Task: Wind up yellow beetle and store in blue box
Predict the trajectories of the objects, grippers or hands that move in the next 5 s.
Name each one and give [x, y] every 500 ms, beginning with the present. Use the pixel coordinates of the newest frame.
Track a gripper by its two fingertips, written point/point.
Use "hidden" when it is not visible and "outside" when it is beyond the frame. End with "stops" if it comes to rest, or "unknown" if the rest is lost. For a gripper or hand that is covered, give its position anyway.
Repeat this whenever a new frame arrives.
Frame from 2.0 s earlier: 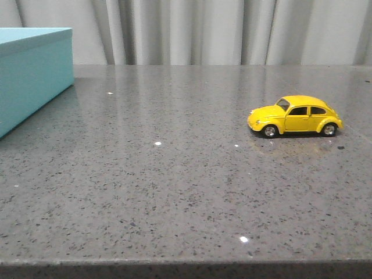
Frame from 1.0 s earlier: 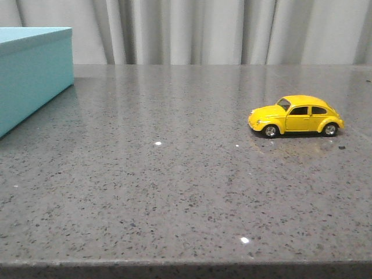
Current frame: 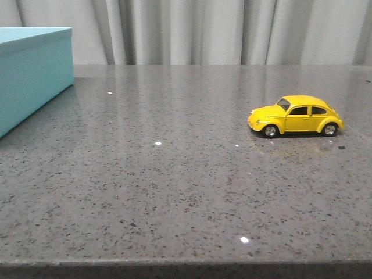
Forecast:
yellow toy beetle car: [296, 117] [296, 117] [296, 117] [296, 117] [296, 117] [292, 117] [305, 117] [352, 119] [288, 116] [158, 112] [67, 110]
robot's right gripper: outside outside outside outside [280, 58]/[322, 66] [268, 94]/[308, 101] [271, 96]/[312, 102] [366, 95]/outside outside outside outside

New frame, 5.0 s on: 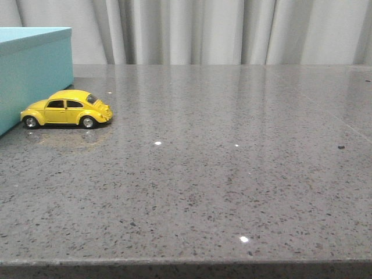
yellow toy beetle car: [67, 110] [66, 110] [66, 110] [66, 110] [66, 110] [66, 109] [69, 104] [79, 85] hidden hidden hidden
robot's left gripper: outside outside outside [81, 45]/[86, 57] [80, 51]/[85, 63] [85, 76]/[90, 88] [87, 80]/[90, 88] [98, 49]/[102, 55] outside outside outside

